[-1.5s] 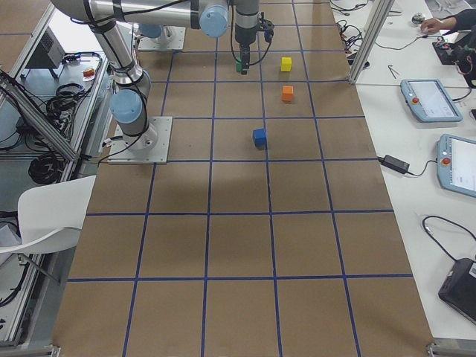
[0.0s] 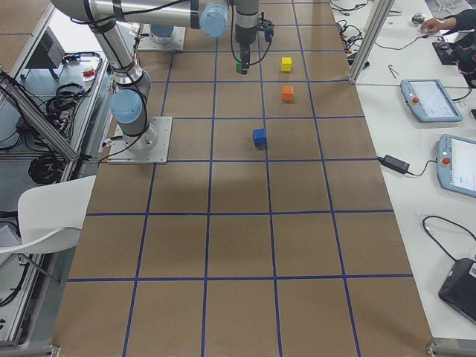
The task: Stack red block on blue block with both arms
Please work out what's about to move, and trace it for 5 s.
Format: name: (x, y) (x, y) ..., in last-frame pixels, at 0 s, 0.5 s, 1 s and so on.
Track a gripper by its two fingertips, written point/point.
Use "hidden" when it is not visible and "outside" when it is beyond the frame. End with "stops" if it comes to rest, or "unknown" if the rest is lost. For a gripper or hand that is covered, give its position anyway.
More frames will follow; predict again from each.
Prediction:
red block: hidden hidden hidden hidden (259, 41) (261, 55) (262, 72) (263, 75) stops
left gripper: (244, 74)/(245, 68) (244, 74)/(245, 68) (244, 74)/(245, 68) (244, 74)/(245, 68) (244, 74)/(245, 68) (244, 75)/(245, 68) (244, 75)/(245, 68) (246, 77)/(247, 71) (248, 80)/(249, 73) (250, 82)/(252, 75) (257, 78)/(258, 71)
right gripper: outside outside outside outside (260, 43)/(259, 37) (261, 58)/(261, 52) (262, 74)/(262, 68) outside outside outside outside

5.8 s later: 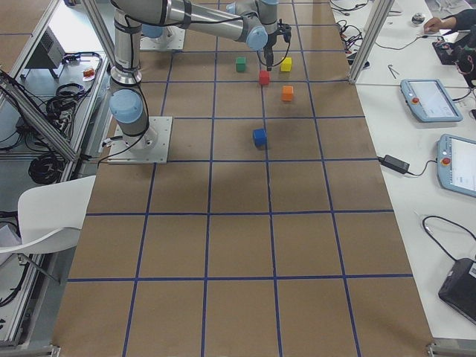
red block: (264, 78) (264, 78) (264, 78) (266, 75) (268, 71) (271, 75) (273, 85) (266, 101) (259, 116) (257, 123) (258, 126)
left gripper: (269, 71)/(268, 64) (266, 77)/(266, 70) (265, 82)/(265, 75) (267, 79)/(266, 73) (269, 75)/(268, 69) (272, 79)/(271, 72) (274, 90)/(273, 82) (267, 105)/(266, 98) (261, 121)/(258, 113) (260, 128)/(257, 120) (260, 131)/(257, 123)

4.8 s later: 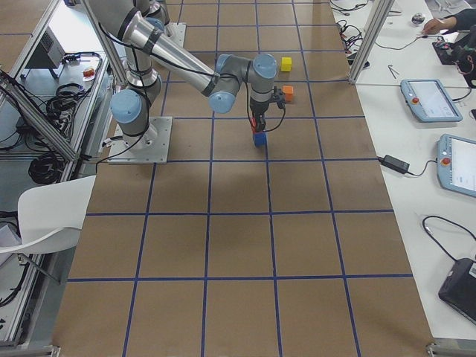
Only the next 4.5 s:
left gripper: (260, 130)/(257, 122) (260, 132)/(258, 124) (261, 135)/(258, 126) (261, 133)/(258, 124) (261, 132)/(258, 122) (259, 117)/(257, 107) (255, 92)/(256, 84) (252, 75)/(255, 68) (249, 71)/(252, 64) (248, 69)/(250, 62)

